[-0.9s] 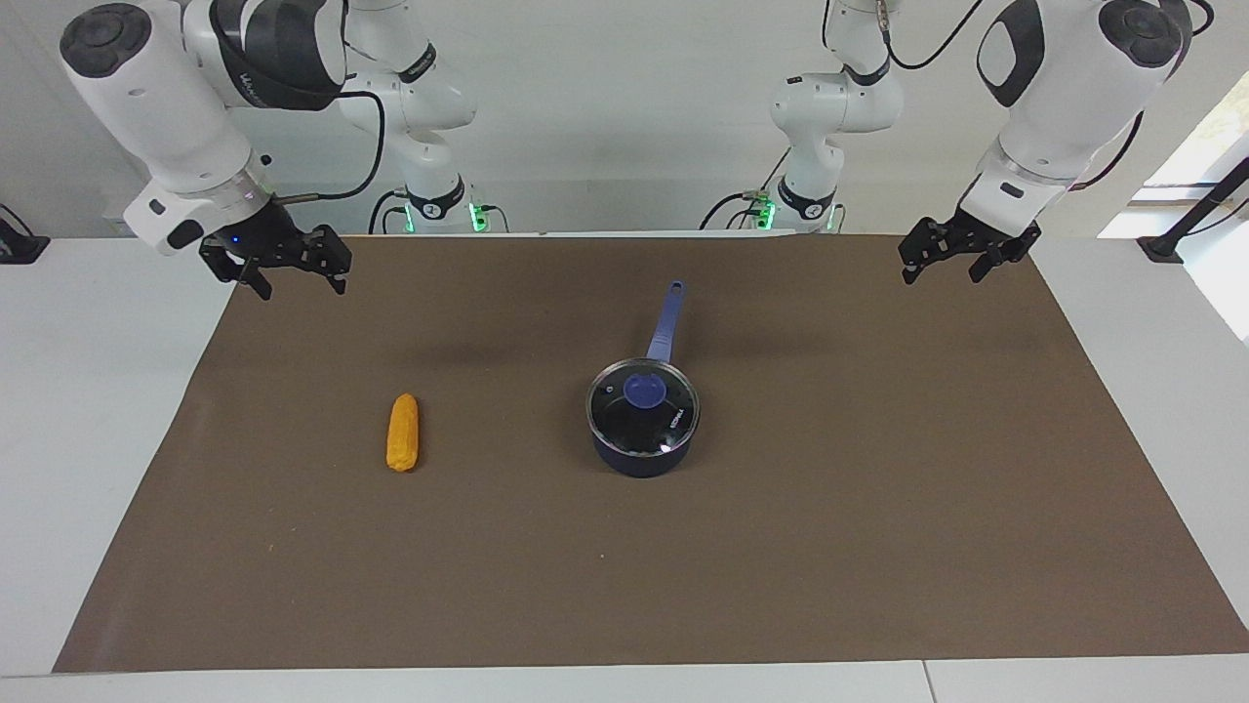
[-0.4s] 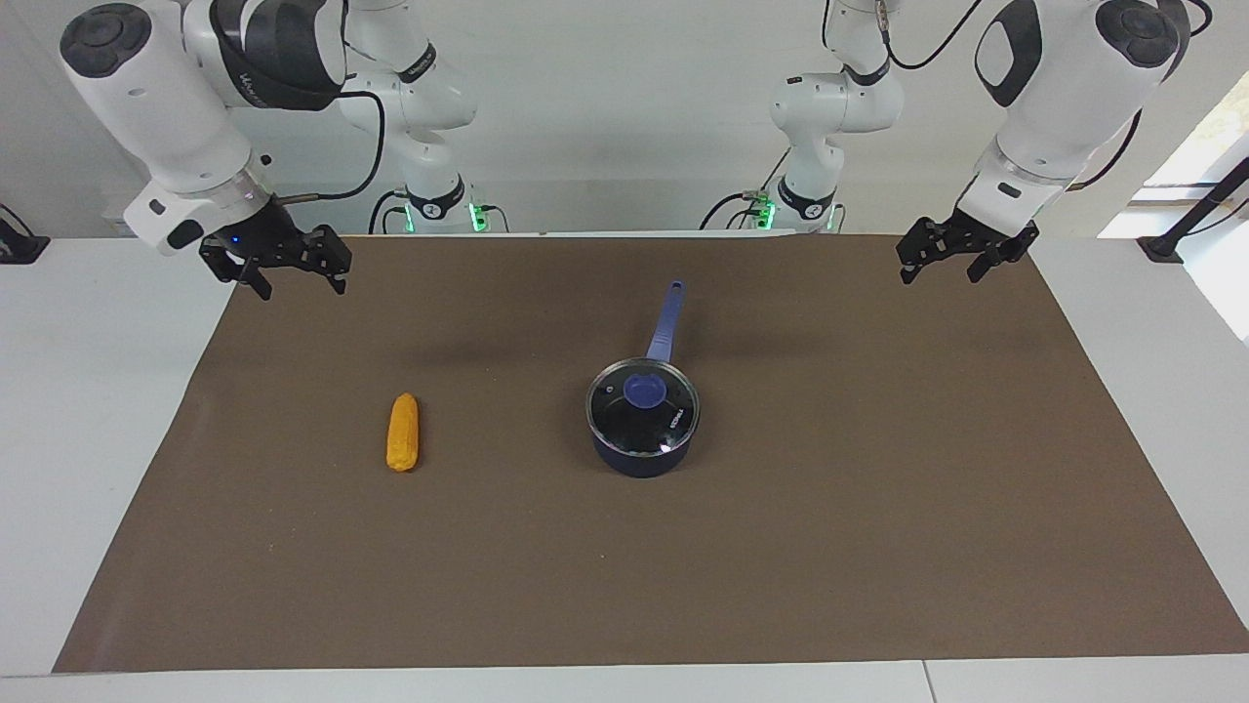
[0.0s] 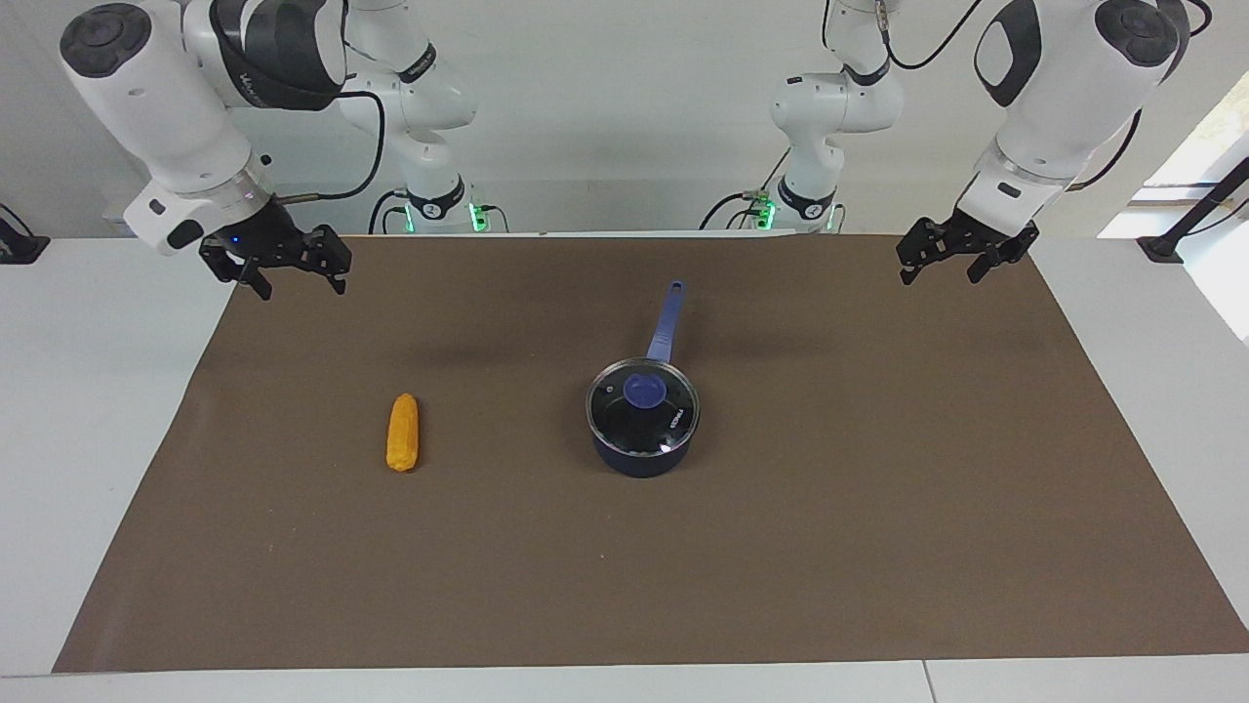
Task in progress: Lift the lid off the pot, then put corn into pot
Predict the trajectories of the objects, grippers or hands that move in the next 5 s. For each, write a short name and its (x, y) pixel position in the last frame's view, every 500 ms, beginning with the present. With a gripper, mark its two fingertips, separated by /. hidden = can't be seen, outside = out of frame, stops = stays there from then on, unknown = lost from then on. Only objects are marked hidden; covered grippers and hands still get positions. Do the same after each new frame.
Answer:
robot's left gripper: (909, 279)/(971, 277) (881, 279)/(943, 279) (698, 334)/(760, 336) (630, 359)/(690, 360) (621, 382)/(679, 382) (618, 388)/(676, 388) (613, 390)/(671, 391) (614, 392)/(673, 393) (614, 398)/(672, 399) (621, 403)/(666, 403) (623, 403)/(664, 404)
robot's right gripper: (270, 294)/(339, 289) (270, 294)/(339, 289) (270, 294)/(339, 289) (270, 294)/(339, 289) (270, 294)/(339, 289) (272, 293)/(341, 288) (292, 301)/(363, 293) (314, 359)/(383, 352) (354, 426)/(415, 421) (380, 443)/(435, 437) (401, 442)/(424, 439)

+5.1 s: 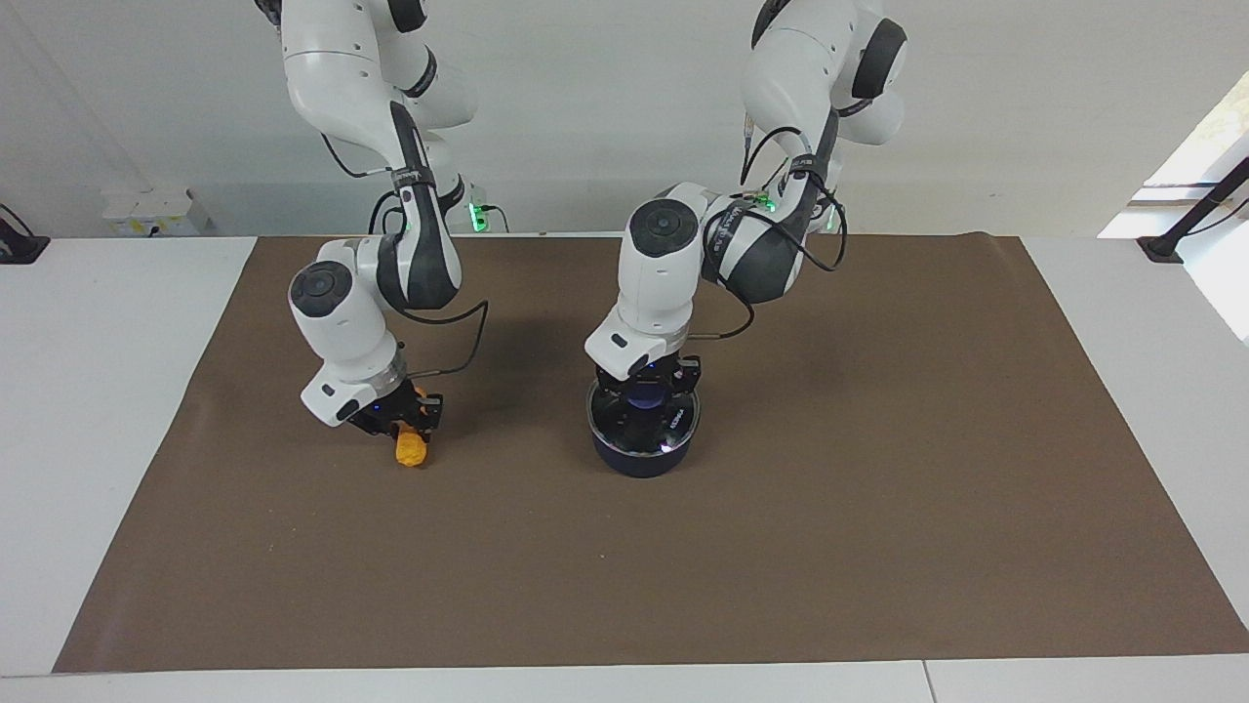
glass lid with blue knob: (642, 406) (643, 392) (716, 374) (855, 371) (922, 384) (918, 395) (911, 397) stops
yellow corn cob: (412, 428) (408, 419) (461, 404) (563, 408) (625, 422) (645, 426) stops
robot's left gripper: (623, 403)/(664, 404) (625, 397)/(667, 397) (667, 360)/(712, 359) (860, 367)/(905, 366) (939, 381)/(979, 382) (910, 393)/(946, 394) (905, 394)/(941, 395) (926, 381)/(982, 384) (958, 319)/(1021, 320) (931, 265)/(993, 266) (921, 265)/(984, 266)
robot's right gripper: (401, 440)/(424, 438) (393, 431)/(418, 428) (425, 413)/(451, 412) (558, 409)/(584, 409) (634, 428)/(658, 430) (630, 428)/(657, 430) (585, 420)/(646, 426) (368, 347)/(440, 350) (290, 283)/(363, 285) (273, 264)/(344, 265) (269, 258)/(339, 261)

